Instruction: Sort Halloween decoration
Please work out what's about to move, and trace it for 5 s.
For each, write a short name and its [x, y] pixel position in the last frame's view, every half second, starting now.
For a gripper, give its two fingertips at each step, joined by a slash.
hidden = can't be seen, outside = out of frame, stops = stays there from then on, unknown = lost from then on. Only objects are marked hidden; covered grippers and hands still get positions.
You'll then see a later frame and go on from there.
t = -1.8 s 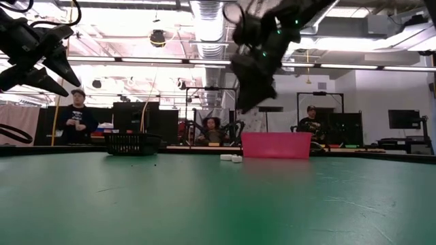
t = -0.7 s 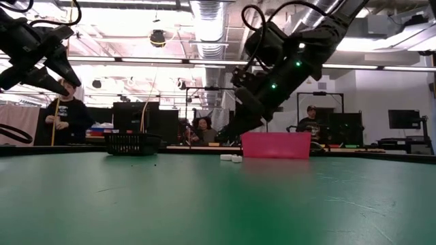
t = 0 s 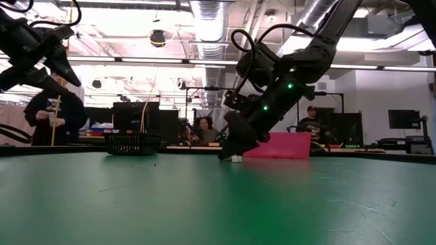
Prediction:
robot's right gripper: [220, 160]/[226, 160] [222, 155]/[223, 155] [227, 109]/[227, 109] [262, 115]/[264, 115] [243, 110]/[252, 115] [225, 110]/[234, 113] [229, 157]/[243, 158] [233, 166]/[237, 166] [224, 122]/[226, 123] [265, 106]/[267, 106] [268, 122]/[281, 124]

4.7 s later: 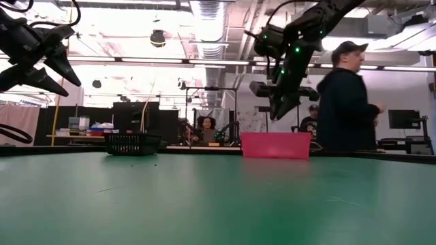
robot's left gripper: [68, 95]/[80, 86] [73, 92]/[83, 82] [103, 43]/[106, 27] outside [83, 11]/outside [103, 41]/[101, 26] [105, 72]/[102, 59] [102, 77]/[97, 64] stops
robot's right gripper: [270, 118]/[275, 118] [261, 109]/[274, 113] outside/[286, 4] outside outside outside/[349, 19] [356, 20]/[346, 39] [355, 32]/[345, 49] [355, 46]/[345, 60] [355, 52]/[345, 65] [355, 52]/[345, 65]

